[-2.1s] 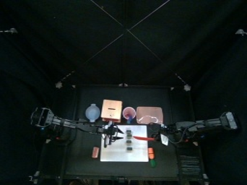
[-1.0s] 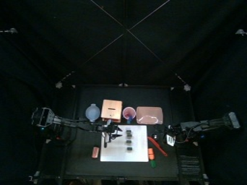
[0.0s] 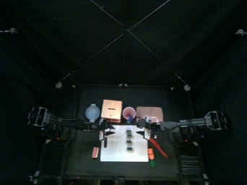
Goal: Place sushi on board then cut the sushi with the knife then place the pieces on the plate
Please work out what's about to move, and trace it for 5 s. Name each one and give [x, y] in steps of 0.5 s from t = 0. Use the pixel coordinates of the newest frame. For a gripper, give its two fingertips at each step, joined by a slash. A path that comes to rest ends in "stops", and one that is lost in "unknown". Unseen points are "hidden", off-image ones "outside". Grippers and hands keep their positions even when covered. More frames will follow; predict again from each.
green sushi piece: [129, 132] [129, 132] [129, 132] [129, 132] [135, 129] [140, 117] [142, 115] hidden hidden [142, 115] [142, 115]
right gripper: [137, 127]/[136, 132] [127, 129]/[127, 134] [127, 129]/[127, 134] [128, 130]/[128, 134] [134, 127]/[134, 131] [140, 116]/[139, 119] [142, 114]/[141, 117] [140, 116]/[139, 120] [133, 128]/[133, 133] [129, 133]/[130, 138] [130, 134]/[130, 138]

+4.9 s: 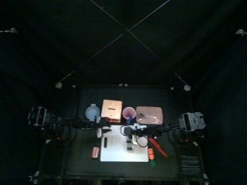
green sushi piece: [130, 136] [135, 133] [149, 116] [149, 117] [149, 117] [149, 117] [149, 117] [149, 117] hidden hidden hidden
green sushi piece: [129, 143] [129, 143] [129, 143] [129, 143] [129, 143] [129, 143] [129, 143] [132, 138] [138, 128] [145, 119] [149, 112]
right gripper: [129, 134]/[130, 138] [134, 131]/[134, 134] [150, 114]/[148, 118] [150, 116]/[148, 119] [147, 117]/[145, 121] [136, 128]/[135, 133] [130, 137]/[131, 143] [131, 136]/[132, 141] [138, 126]/[138, 130] [145, 117]/[144, 120] [150, 110]/[148, 113]

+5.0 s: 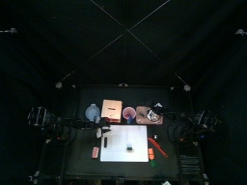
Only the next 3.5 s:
green sushi piece: [130, 149] [130, 149] [130, 149] [130, 149] [130, 149] [130, 149] [145, 127] [157, 117]
right gripper: [150, 110]/[148, 113] [151, 109]/[148, 114] [139, 127]/[139, 133] [131, 141]/[132, 146] [129, 145]/[130, 150] [129, 147]/[130, 151] [144, 126]/[144, 129] [158, 115]/[156, 118]

